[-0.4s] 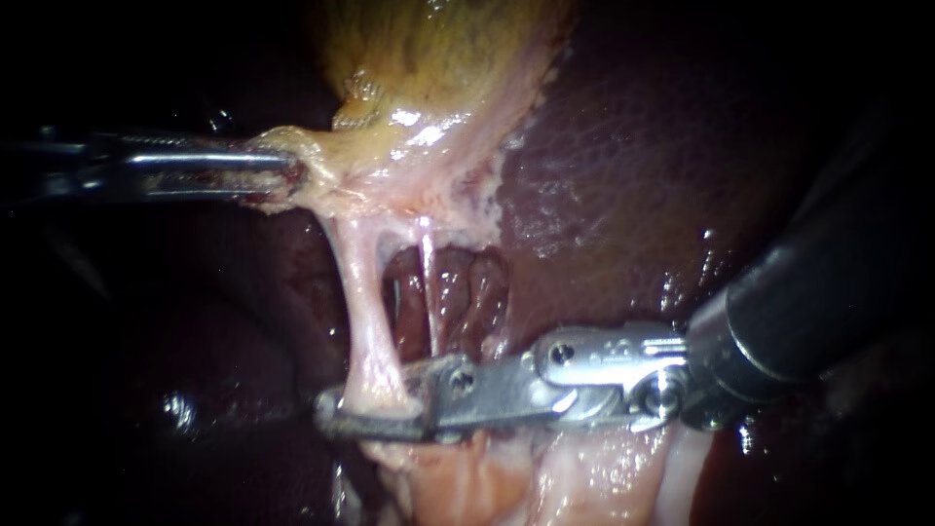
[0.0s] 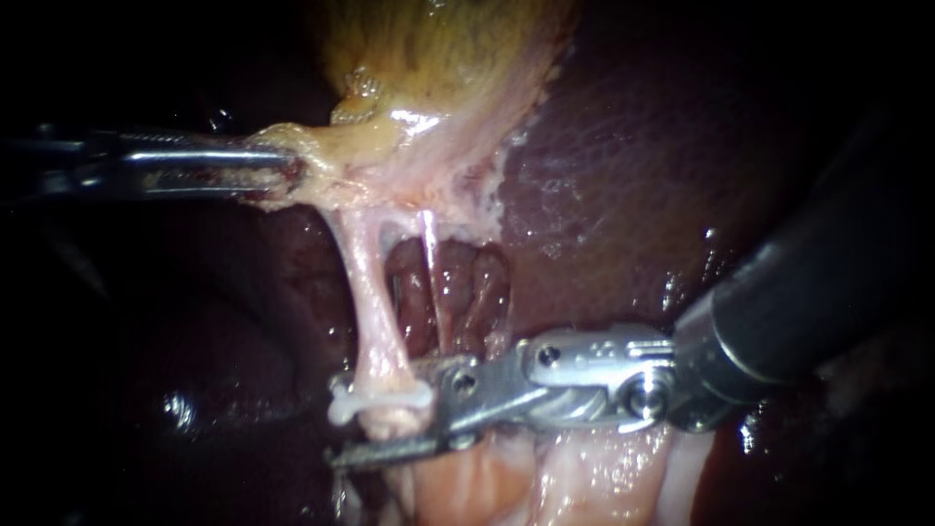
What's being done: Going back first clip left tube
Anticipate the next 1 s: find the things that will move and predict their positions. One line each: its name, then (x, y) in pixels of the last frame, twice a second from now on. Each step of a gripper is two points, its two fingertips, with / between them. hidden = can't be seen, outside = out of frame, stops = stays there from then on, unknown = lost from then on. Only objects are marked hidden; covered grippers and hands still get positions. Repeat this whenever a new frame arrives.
white surgical clip: (381, 402) (392, 368) (390, 370)
right gripper: (336, 386)/(329, 459) (386, 269)/(365, 364) (551, 248)/(551, 351)

